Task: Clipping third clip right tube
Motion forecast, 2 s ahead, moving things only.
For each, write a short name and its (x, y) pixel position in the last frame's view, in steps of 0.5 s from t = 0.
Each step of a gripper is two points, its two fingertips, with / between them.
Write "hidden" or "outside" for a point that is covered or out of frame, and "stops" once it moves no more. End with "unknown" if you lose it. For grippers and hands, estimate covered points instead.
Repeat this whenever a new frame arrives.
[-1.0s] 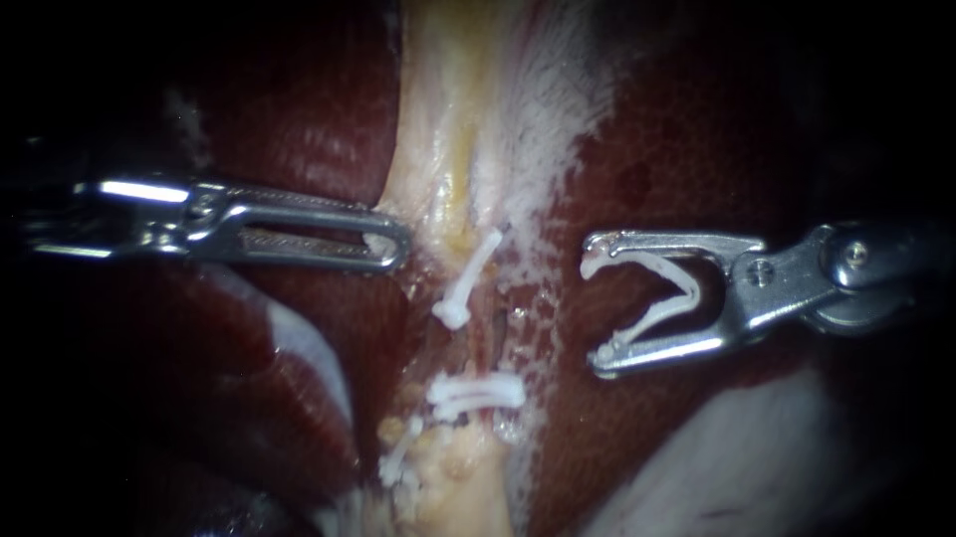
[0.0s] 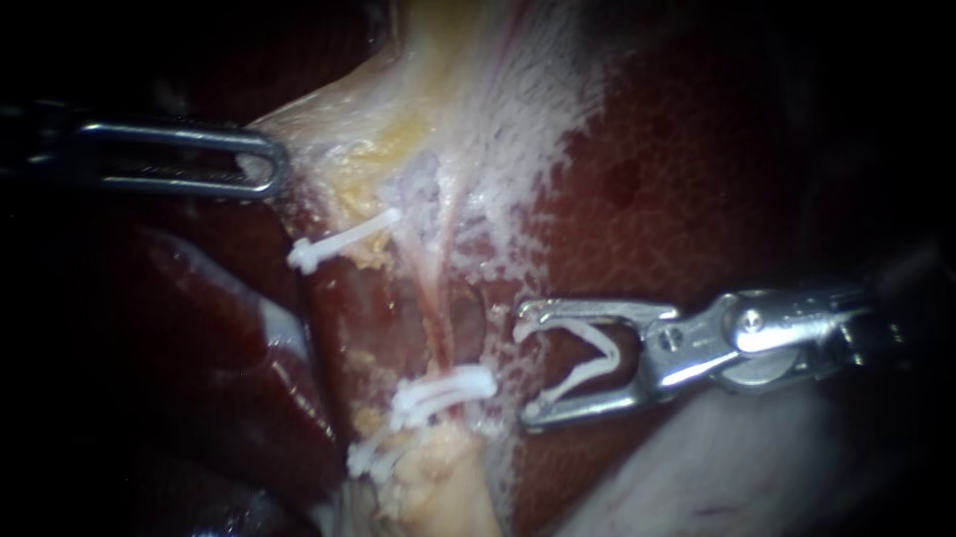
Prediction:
white surgical clip: (569, 361) (523, 354) (478, 349) (457, 362) (444, 370)
left gripper: (285, 163)/(284, 173) (282, 179)/(281, 189) (282, 188)/(281, 198) stops
right gripper: (518, 312)/(524, 421) (476, 309)/(469, 407) (451, 301)/(423, 400) (419, 317)/(404, 414) (400, 327)/(393, 422)

